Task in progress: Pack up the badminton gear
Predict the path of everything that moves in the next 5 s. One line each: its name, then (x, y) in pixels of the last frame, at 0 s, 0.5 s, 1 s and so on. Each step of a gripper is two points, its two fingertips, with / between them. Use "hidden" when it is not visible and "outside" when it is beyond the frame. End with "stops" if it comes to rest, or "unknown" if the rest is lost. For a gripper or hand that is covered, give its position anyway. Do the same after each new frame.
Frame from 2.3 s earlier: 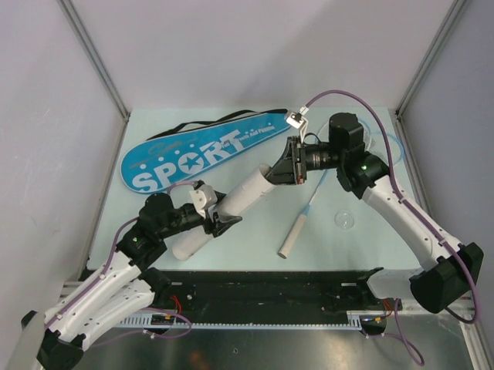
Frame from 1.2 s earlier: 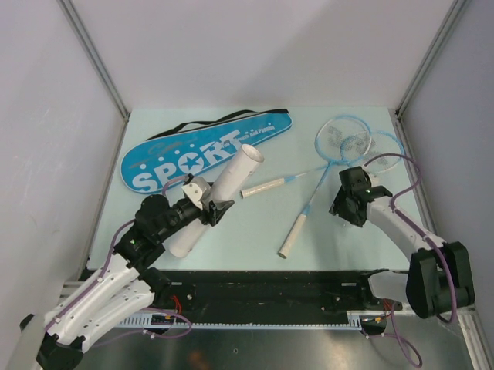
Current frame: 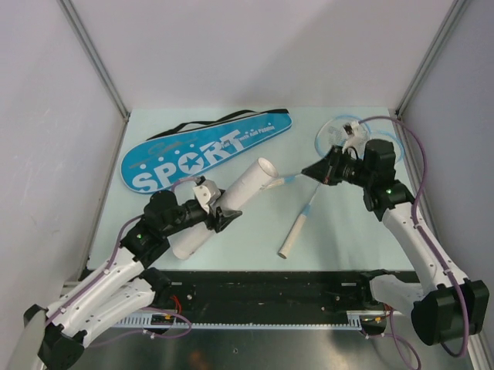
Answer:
white shuttlecock tube: (225, 208) (229, 213) (229, 217) (229, 221) (228, 224) (224, 223) (227, 218) (230, 215) (233, 209) (245, 195) (255, 191)
clear plastic tube lid: (304, 169) (287, 168) (278, 182) (276, 188) (269, 194) (263, 189) (266, 186) (267, 183) (266, 169) (275, 139) (277, 126)
robot's left gripper: (231, 193)/(241, 210) (238, 201)/(246, 219) (239, 203)/(247, 222) (240, 208)/(246, 227) (237, 213)/(243, 232) (231, 210)/(239, 229) (234, 202)/(242, 221) (235, 200)/(244, 220) (234, 205)/(243, 224) (247, 180)/(259, 193) (260, 176)/(272, 179)
robot's right gripper: (303, 171)/(303, 171) (289, 173)/(289, 173) (279, 185)/(279, 185) (276, 192)/(276, 192) (263, 200)/(263, 200) (252, 194)/(254, 194) (275, 173)/(277, 173) (267, 176)/(267, 176) (259, 179)/(259, 179) (291, 178)/(308, 173) (267, 220)/(282, 212)

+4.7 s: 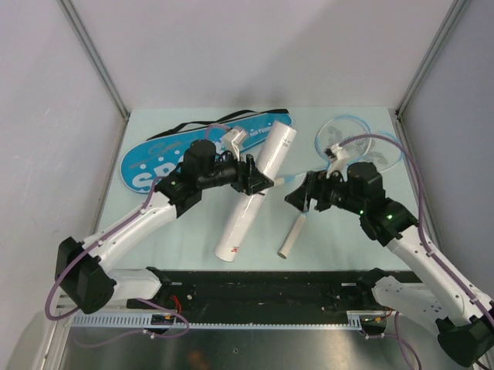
white shuttlecock tube: (255, 191) (254, 190) (254, 188) (265, 186) (335, 179) (387, 219) (386, 217) (384, 217) (395, 228) (395, 229) (388, 223)
clear plastic tube lid: (285, 128) (269, 123) (256, 117) (263, 117) (362, 126) (430, 190) (429, 188) (427, 187) (439, 198) (439, 198) (433, 193)
robot's left gripper: (261, 175)/(273, 182) (257, 174)/(270, 173) (255, 172)/(267, 168) (256, 171)/(268, 167) (238, 164)/(257, 169) (233, 171)/(254, 179) (218, 172)/(240, 174) (169, 163)/(185, 147) (160, 138)/(173, 121) (148, 130)/(153, 113) (153, 143)/(158, 125)
robot's right gripper: (285, 198)/(303, 193) (246, 221)/(259, 213) (239, 209)/(252, 209) (244, 208)/(254, 210) (325, 181)/(335, 193) (366, 222)/(375, 239) (365, 214)/(379, 236) (338, 185)/(363, 197) (285, 208)/(308, 204) (283, 209)/(306, 206) (273, 205)/(294, 204)

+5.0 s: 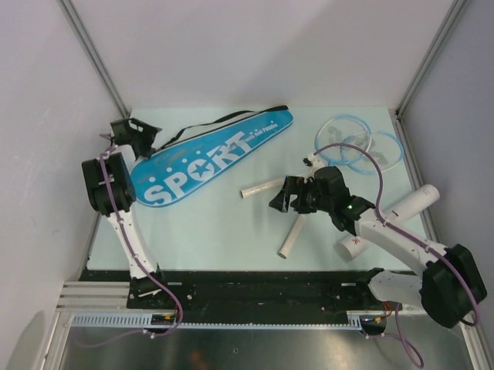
blue SPORT racket bag: (204, 159) (213, 172) (213, 172) (213, 172) (214, 177) (214, 183) (213, 183) (214, 182) (214, 175) (219, 176) (221, 181)
robot's left gripper: (155, 148)/(161, 130) (158, 171)/(170, 154) (172, 157)/(185, 153) (176, 154)/(176, 154) (183, 129)/(183, 129) (195, 145)/(195, 145) (190, 148)/(190, 148) (195, 148)/(195, 148) (173, 160)/(190, 153) (174, 176)/(189, 162) (189, 181)/(196, 162)
robot's right gripper: (270, 204)/(289, 204) (252, 198)/(268, 203) (254, 198)/(271, 201) (246, 199)/(260, 202) (211, 195)/(217, 198) (197, 181)/(204, 184) (214, 201)/(232, 187) (196, 233)/(216, 212) (215, 204)/(216, 203) (239, 200)/(240, 199) (247, 207)/(247, 206)

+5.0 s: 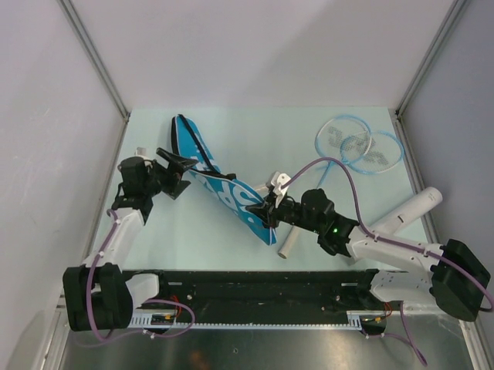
blue SPORT racket bag: (221, 181) (221, 181) (215, 177) (220, 176) (220, 176) (220, 179) (224, 189) (225, 193) stops
robot's left gripper: (189, 181)/(196, 161) (194, 178)/(196, 167) (199, 165)/(199, 165) (209, 167)/(209, 167) (208, 168)/(208, 168) (203, 170)/(208, 170) (180, 171)/(192, 156) (186, 182)/(191, 166) (190, 180)/(194, 165) (198, 181)/(204, 162) (201, 180)/(206, 164)
robot's right gripper: (247, 207)/(247, 206) (247, 208)/(248, 207) (236, 226)/(249, 208) (215, 175)/(226, 170) (208, 191)/(220, 185) (214, 190)/(214, 190) (222, 190)/(222, 190) stops

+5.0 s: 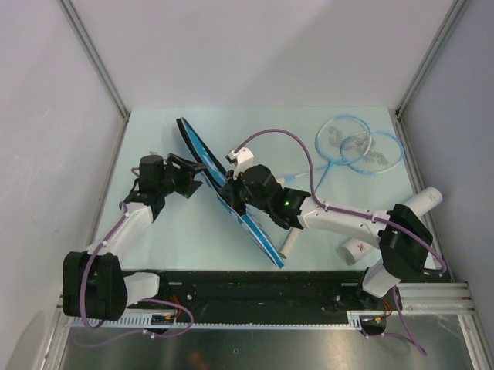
blue SPORT racket bag: (228, 193) (228, 193) (227, 193) (227, 193) (227, 194) (226, 194) (213, 185) (204, 171) (212, 169) (212, 175) (206, 173)
robot's left gripper: (201, 181)/(206, 166) (201, 187)/(206, 169) (204, 189)/(208, 176) (204, 195)/(208, 180) (206, 198)/(210, 184) (208, 198)/(213, 185) (202, 180)/(202, 180) (184, 154)/(184, 154) (195, 133)/(195, 133) (215, 158)/(215, 158) (211, 152)/(211, 152)
robot's right gripper: (222, 189)/(222, 189) (222, 189)/(222, 189) (222, 190)/(222, 190) (222, 189)/(222, 189) (222, 189)/(222, 189) (222, 189)/(222, 189) (220, 192)/(221, 191) (186, 179)/(199, 171) (205, 168)/(205, 168) (222, 196)/(236, 196) (301, 173)/(320, 182)

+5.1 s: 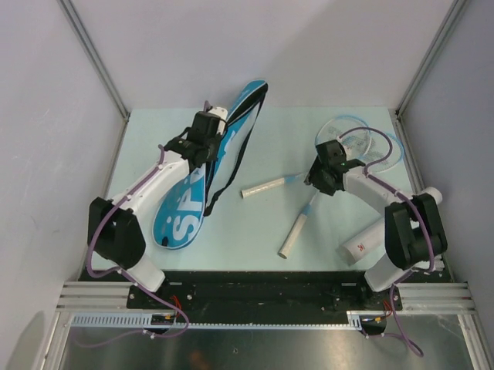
blue SPORT racket bag: (204, 172) (200, 170) (196, 170) (195, 172) (195, 175) (195, 174) (199, 171) (212, 172) (213, 171) (222, 172) (242, 177)
blue badminton racket: (323, 179) (320, 176) (313, 154) (305, 151) (297, 170) (292, 187) (289, 196) (282, 191) (269, 186) (261, 188) (262, 190)
robot's left gripper: (209, 150)/(209, 150) (202, 147)/(202, 147) (199, 148)/(199, 148) (198, 150)/(198, 150) (200, 154)/(200, 154) (199, 151)/(199, 151) (199, 152)/(199, 152) (217, 161)/(217, 161) (229, 171)/(229, 171) (226, 170)/(226, 170) (243, 178)/(243, 178)
robot's right gripper: (308, 183)/(321, 189) (311, 184)/(321, 189) (313, 181)/(313, 181) (310, 131)/(310, 131) (310, 180)/(310, 180) (308, 199)/(308, 199) (304, 205)/(304, 205) (297, 207)/(297, 207) (286, 180)/(286, 180) (269, 185)/(269, 185) (268, 184)/(268, 184)

